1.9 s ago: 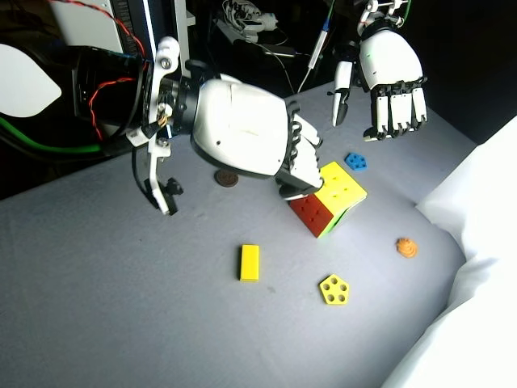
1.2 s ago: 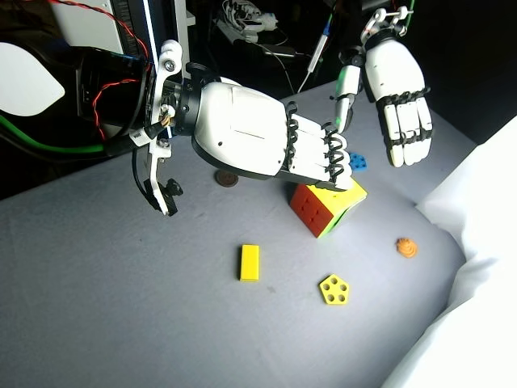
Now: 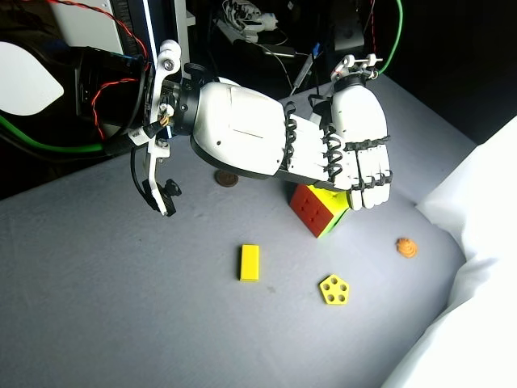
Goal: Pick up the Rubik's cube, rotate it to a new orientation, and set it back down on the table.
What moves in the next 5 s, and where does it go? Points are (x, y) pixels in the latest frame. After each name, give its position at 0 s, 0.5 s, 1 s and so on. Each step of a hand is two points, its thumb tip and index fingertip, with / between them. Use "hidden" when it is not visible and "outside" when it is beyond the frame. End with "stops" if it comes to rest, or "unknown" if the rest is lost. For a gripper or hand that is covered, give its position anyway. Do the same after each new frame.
Rubik's cube: (327, 199) (327, 199) (327, 199) (327, 199) (328, 200) (328, 201) (327, 202) (326, 203) (328, 188) (330, 179) (330, 178)
left robot hand: (275, 123)/(344, 145) (275, 122)/(344, 145) (275, 122)/(344, 145) (275, 122)/(344, 145) (275, 122)/(344, 144) (275, 121)/(344, 144) (275, 120)/(345, 142) (275, 119)/(346, 140) (252, 123)/(338, 145) (239, 126)/(329, 148) (245, 130)/(322, 150)
right robot hand: (315, 158)/(356, 208) (324, 162)/(368, 210) (324, 168)/(368, 216) (322, 172)/(365, 222) (321, 174)/(365, 226) (320, 175)/(367, 230) (319, 174)/(363, 227) (317, 172)/(359, 225) (313, 156)/(362, 214) (313, 146)/(365, 206) (314, 145)/(369, 204)

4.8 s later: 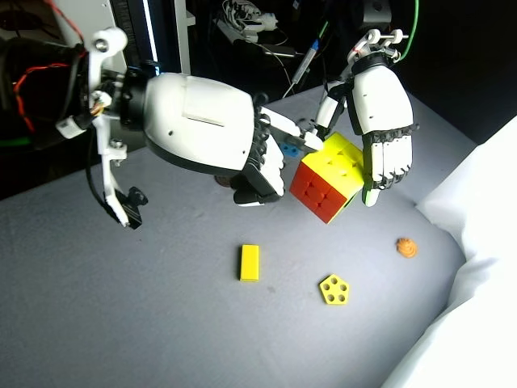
Rubik's cube: (330, 178) (330, 177) (331, 177) (335, 176) (337, 176) (338, 175) (342, 176) (344, 176) stops
left robot hand: (241, 128)/(322, 148) (251, 132)/(321, 154) (255, 137)/(318, 157) (256, 141)/(314, 159) (258, 145)/(310, 162) (264, 148)/(310, 165) (270, 152)/(313, 167) (272, 155)/(314, 170) (274, 157)/(315, 171) stops
right robot hand: (315, 145)/(369, 205) (313, 145)/(368, 204) (313, 148)/(370, 204) (315, 152)/(374, 204) (316, 155)/(378, 204) (317, 155)/(380, 203) (320, 155)/(384, 203) (321, 155)/(386, 203) stops

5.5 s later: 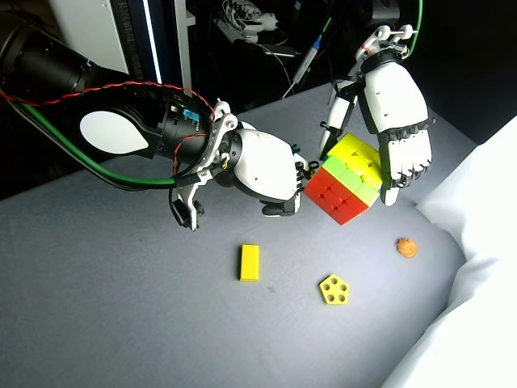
Rubik's cube: (346, 178) (338, 177) (334, 178) (327, 181) (324, 184) (317, 189) (317, 191) stops
left robot hand: (274, 162)/(313, 175) (265, 127)/(323, 136) (287, 123)/(357, 153) (294, 145)/(368, 179) (296, 150)/(376, 183) (296, 150)/(376, 183) (296, 149)/(377, 182) (297, 148)/(378, 181) (297, 148)/(371, 177) (296, 148)/(359, 173) (296, 149)/(347, 168)
right robot hand: (321, 157)/(389, 204) (317, 154)/(379, 205) (315, 154)/(376, 205) (312, 152)/(365, 205) (311, 157)/(360, 205) (307, 162)/(350, 208) (305, 161)/(354, 209) (304, 160)/(359, 210) (298, 152)/(354, 200) (291, 139)/(344, 182) (283, 125)/(334, 165)

